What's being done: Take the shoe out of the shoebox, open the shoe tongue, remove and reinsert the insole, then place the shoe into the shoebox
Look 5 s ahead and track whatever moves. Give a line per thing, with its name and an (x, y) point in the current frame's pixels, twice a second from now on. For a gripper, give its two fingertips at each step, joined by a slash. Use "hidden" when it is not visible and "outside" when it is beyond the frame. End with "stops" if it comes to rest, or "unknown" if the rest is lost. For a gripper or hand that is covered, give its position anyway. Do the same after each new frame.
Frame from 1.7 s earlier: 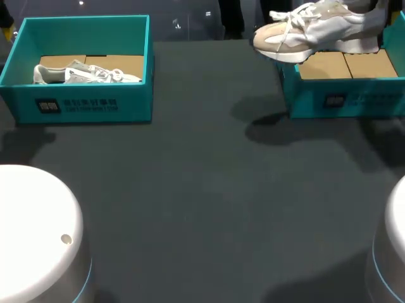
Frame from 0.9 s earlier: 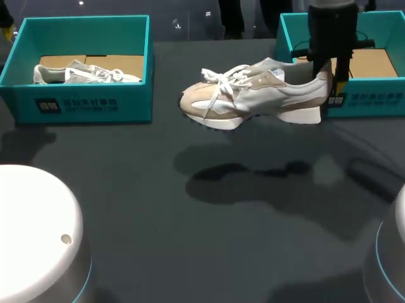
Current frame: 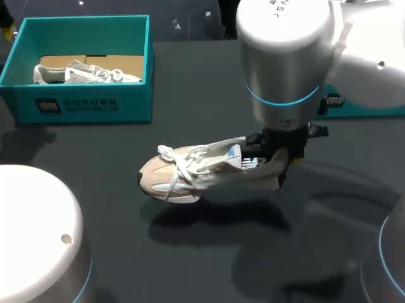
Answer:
beige and white sneaker: (213, 170) (218, 172) (223, 179) (224, 186) (228, 191) stops
black and blue insole: (214, 173) (218, 175) (223, 181) (224, 188) (227, 193) stops
robot's right gripper: (281, 161)/(289, 160) (284, 163)/(292, 162) (284, 169)/(291, 169) (283, 180)/(289, 179) (285, 186)/(291, 185) (284, 189)/(290, 188) (269, 182)/(298, 179) (269, 160)/(301, 150) (290, 165)/(311, 145) (318, 174)/(322, 149) (331, 188)/(332, 161)

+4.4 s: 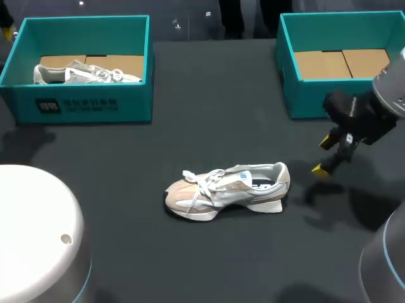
robot's right gripper: (315, 174)/(322, 150) (329, 184)/(330, 158) (333, 194)/(333, 167) (330, 195)/(330, 169) (317, 197)/(317, 171) (300, 200)/(301, 174) (284, 203)/(285, 176) (275, 202)/(275, 175) (268, 204)/(268, 176) (266, 204)/(265, 177) (265, 203)/(264, 179)

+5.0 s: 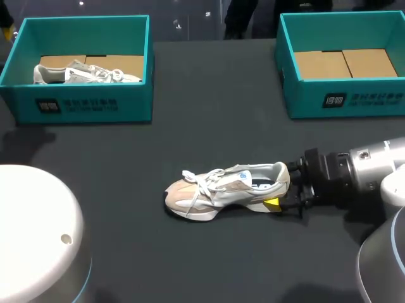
robot's left gripper: (6, 38)/outside (6, 38)/outside (7, 38)/outside (27, 38)/outside (56, 53)/(26, 73) (72, 60)/(48, 82) (73, 60)/(49, 82) (89, 83)/(83, 107) (120, 116)/(132, 136) (151, 134)/(173, 156) (155, 139)/(180, 157)

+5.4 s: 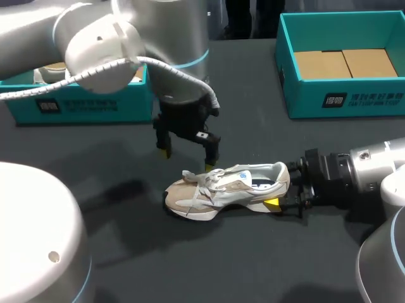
robot's left gripper: (172, 157)/(207, 169) (192, 161)/(230, 164) (207, 169)/(243, 167) (223, 173)/(257, 175) (220, 179)/(249, 185) (220, 180)/(241, 186) (224, 176)/(239, 181) (232, 176)/(244, 181) (233, 176)/(234, 177) (204, 174)/(205, 174) (181, 187)/(182, 187)

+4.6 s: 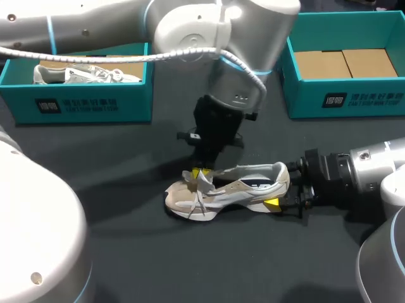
robot's left gripper: (197, 176)/(198, 176) (177, 190)/(180, 190) (149, 196)/(171, 194) (146, 169)/(174, 171) (161, 146)/(179, 154) (172, 144)/(172, 144) (201, 144)/(201, 144) (217, 141)/(217, 141) (241, 155)/(241, 155) (248, 163)/(248, 163) (250, 176)/(250, 176)

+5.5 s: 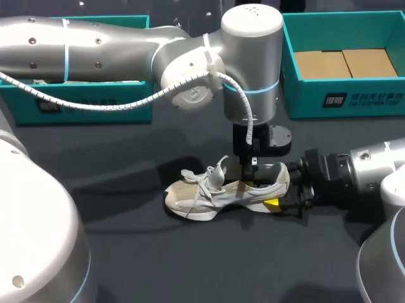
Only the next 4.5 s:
black and blue insole: (228, 194) (228, 194) (228, 194) (228, 194) (228, 190) (228, 185) (231, 177) (237, 177) (241, 179) (242, 181)
robot's left gripper: (249, 185)/(249, 185) (241, 193)/(241, 194) (241, 191)/(240, 202) (239, 188)/(239, 198) (238, 188)/(238, 190) (234, 181)/(234, 182) (242, 172)/(242, 173) (255, 164)/(256, 170) (261, 160)/(264, 176) (265, 164)/(267, 179)

